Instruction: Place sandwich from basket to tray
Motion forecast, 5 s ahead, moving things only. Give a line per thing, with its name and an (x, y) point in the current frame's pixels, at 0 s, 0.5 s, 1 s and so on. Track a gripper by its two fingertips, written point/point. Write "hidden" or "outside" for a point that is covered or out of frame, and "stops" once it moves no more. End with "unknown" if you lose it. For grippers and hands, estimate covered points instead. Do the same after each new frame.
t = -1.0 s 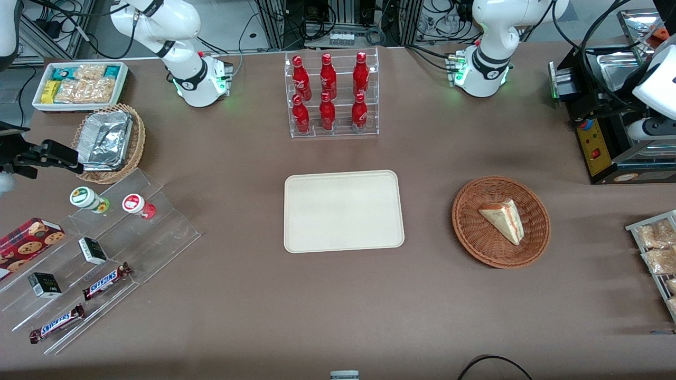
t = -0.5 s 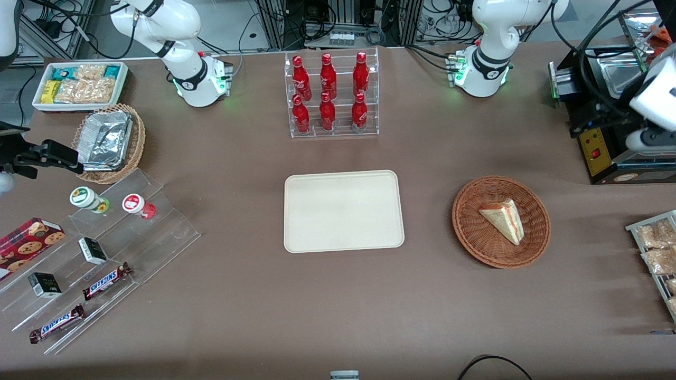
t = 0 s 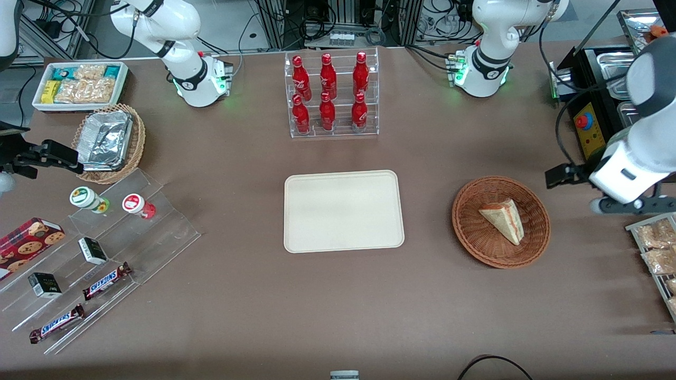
triangular sandwich: (505, 220) (505, 220) (505, 220) (505, 220) (505, 220) (505, 220) (506, 223) (510, 215) (455, 198) (393, 206) (356, 207)
gripper: (549, 186)/(590, 184) (526, 205)/(560, 198) (510, 208)/(538, 195) (503, 207)/(528, 193) (496, 213)/(520, 201) (494, 214)/(516, 202) (502, 213)/(509, 209) (510, 203)/(514, 201) (454, 181)/(459, 180) (389, 183)/(394, 183) (350, 189)/(355, 189)

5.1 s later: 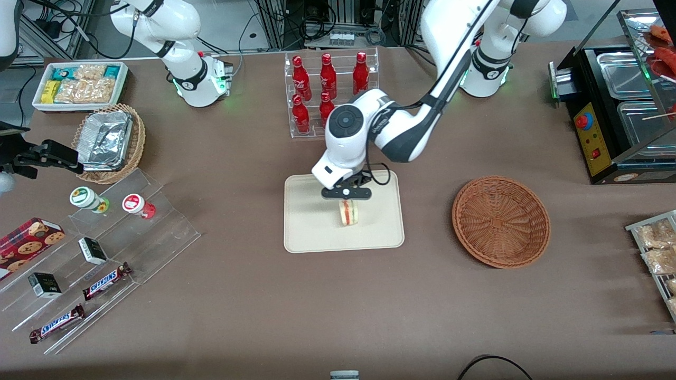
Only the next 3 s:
gripper: (345, 188)/(349, 188) (340, 189)/(345, 189) (339, 191)/(350, 192) (338, 189)/(369, 188) (396, 180)/(432, 171) (467, 164)/(507, 156) (529, 148)/(573, 145)

